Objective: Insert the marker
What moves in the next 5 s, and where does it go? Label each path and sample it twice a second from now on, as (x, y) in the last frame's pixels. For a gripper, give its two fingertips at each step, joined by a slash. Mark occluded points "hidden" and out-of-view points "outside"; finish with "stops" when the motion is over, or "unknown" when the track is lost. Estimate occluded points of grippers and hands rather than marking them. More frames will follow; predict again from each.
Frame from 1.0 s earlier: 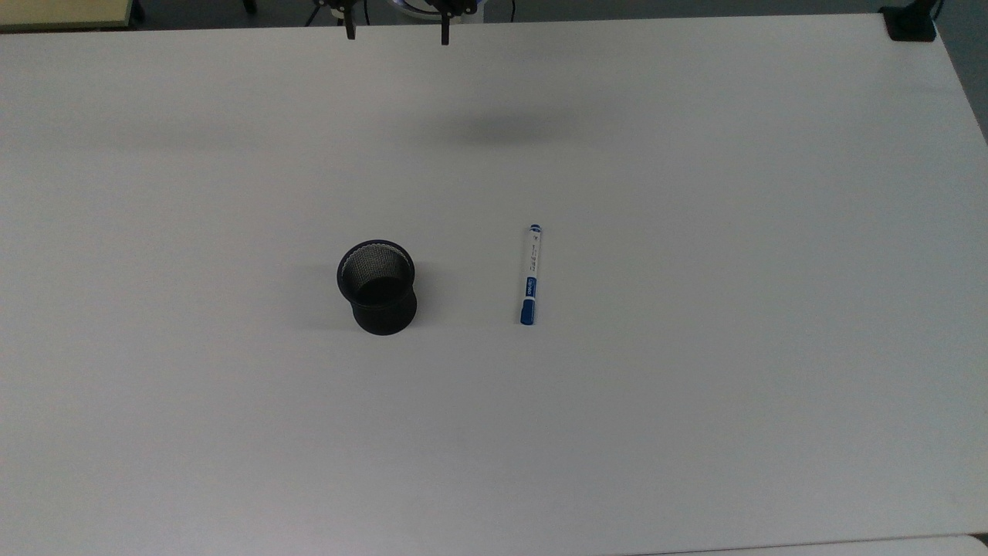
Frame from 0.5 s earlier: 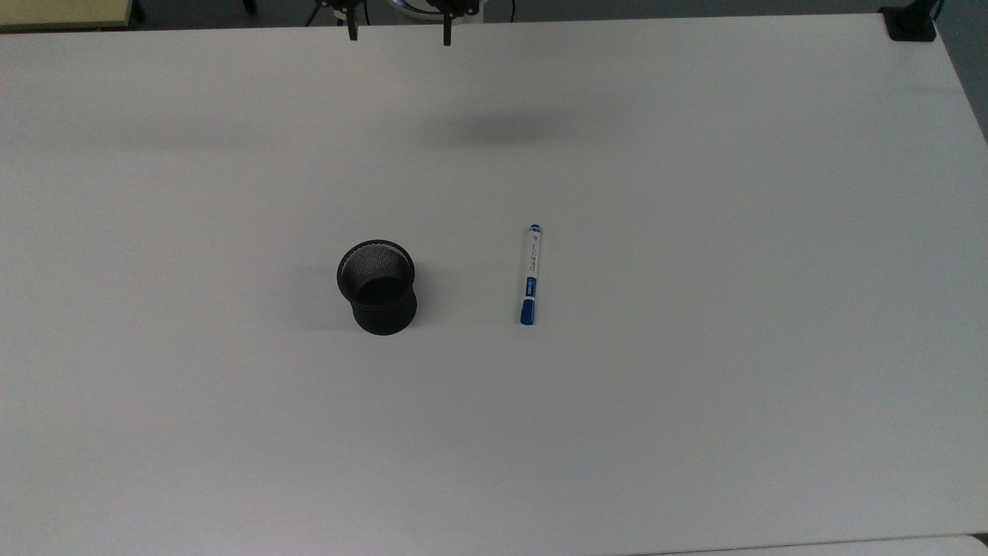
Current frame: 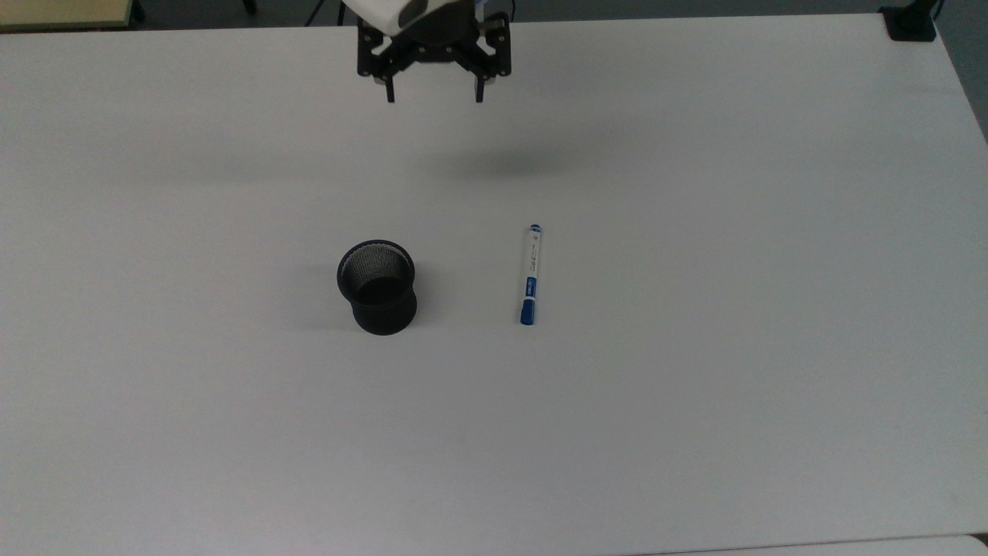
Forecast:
blue and white marker: (531, 275) (531, 275) (531, 275) (527, 275) (520, 274) (460, 264) (376, 264) (343, 280) (353, 298) (380, 292) (380, 292)
gripper: (395, 97)/(475, 97) (470, 216)/(541, 223) (496, 287)/(545, 296) (509, 302)/(532, 306) (514, 305)/(526, 308) (467, 293)/(481, 297) (358, 283)/(372, 289) (312, 305)/(325, 311) (326, 323)/(343, 331) (327, 302)/(385, 328) (392, 208)/(470, 232)

